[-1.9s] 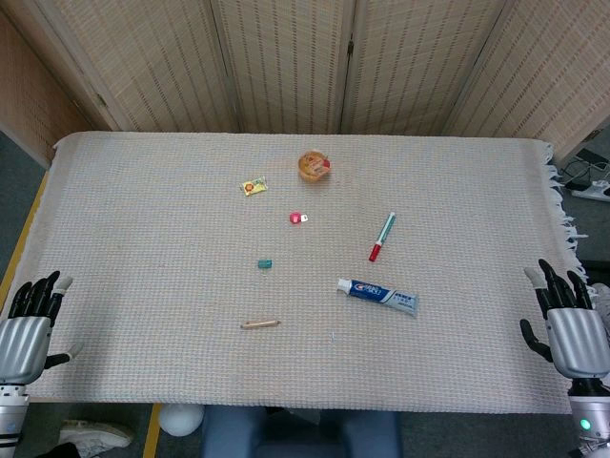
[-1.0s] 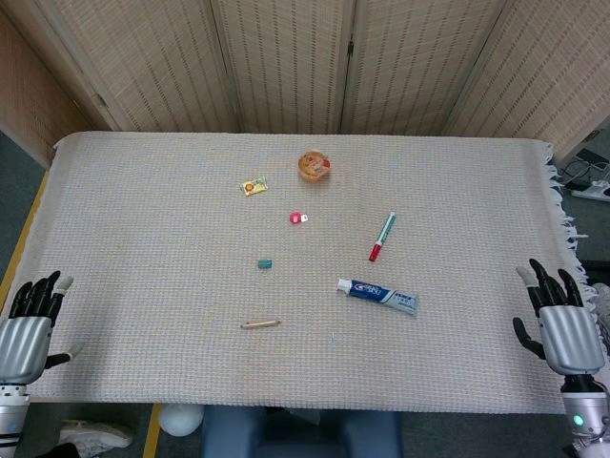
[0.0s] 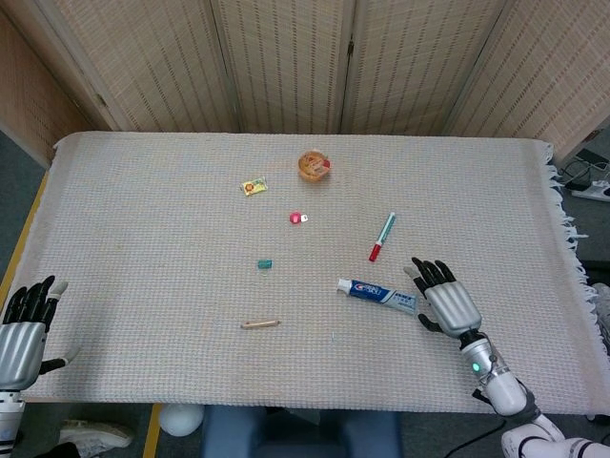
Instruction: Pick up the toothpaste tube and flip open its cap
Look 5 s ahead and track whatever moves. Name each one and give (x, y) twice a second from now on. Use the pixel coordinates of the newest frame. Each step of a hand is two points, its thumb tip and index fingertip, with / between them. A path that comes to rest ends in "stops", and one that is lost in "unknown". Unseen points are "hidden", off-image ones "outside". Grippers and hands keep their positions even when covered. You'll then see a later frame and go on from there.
blue toothpaste tube with white cap: (378, 295) (376, 296) (375, 292) (375, 292) (374, 292) (373, 293) (369, 291) (331, 281) (287, 282) (266, 283) (256, 282)
left robot hand: (77, 350)/(66, 283) (77, 350)/(66, 283) (77, 350)/(66, 283) (76, 351)/(66, 284) (76, 351)/(65, 285) (81, 349)/(71, 283) (100, 340)/(92, 272) (161, 312)/(156, 243) (207, 302)/(200, 231) (219, 299)/(209, 229) (221, 298)/(211, 229)
right robot hand: (420, 316)/(405, 268) (400, 311)/(384, 264) (395, 297)/(381, 250) (380, 305)/(365, 273) (374, 306)/(362, 282) (371, 302)/(362, 283) (367, 300)/(358, 282) (331, 290)/(322, 271) (289, 291)/(278, 272) (268, 291)/(258, 272) (258, 290)/(248, 271)

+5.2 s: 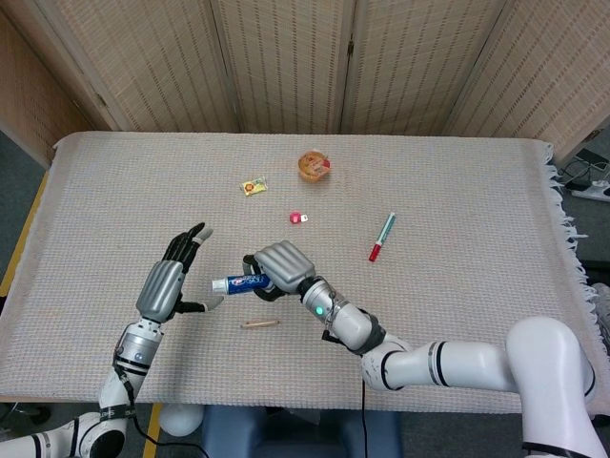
blue toothpaste tube with white cap: (254, 281) (254, 282) (254, 283) (256, 283) (256, 283) (255, 282) (255, 282) (257, 283) (258, 285) (288, 281) (338, 283)
left robot hand: (222, 298)/(212, 229) (221, 293)/(210, 228) (219, 290)/(210, 229) (219, 289)/(209, 229) (219, 287)/(208, 228) (219, 287)/(209, 228) (218, 287)/(209, 230) (194, 268)/(206, 227) (196, 269)/(209, 228) (177, 267)/(189, 226) (145, 269)/(154, 228)
right robot hand: (255, 290)/(246, 271) (255, 290)/(246, 271) (256, 291)/(246, 272) (257, 291)/(249, 272) (258, 290)/(250, 271) (257, 290)/(249, 271) (257, 291)/(249, 271) (259, 292)/(250, 273) (260, 294)/(251, 274) (291, 288)/(283, 269) (345, 286)/(333, 265)

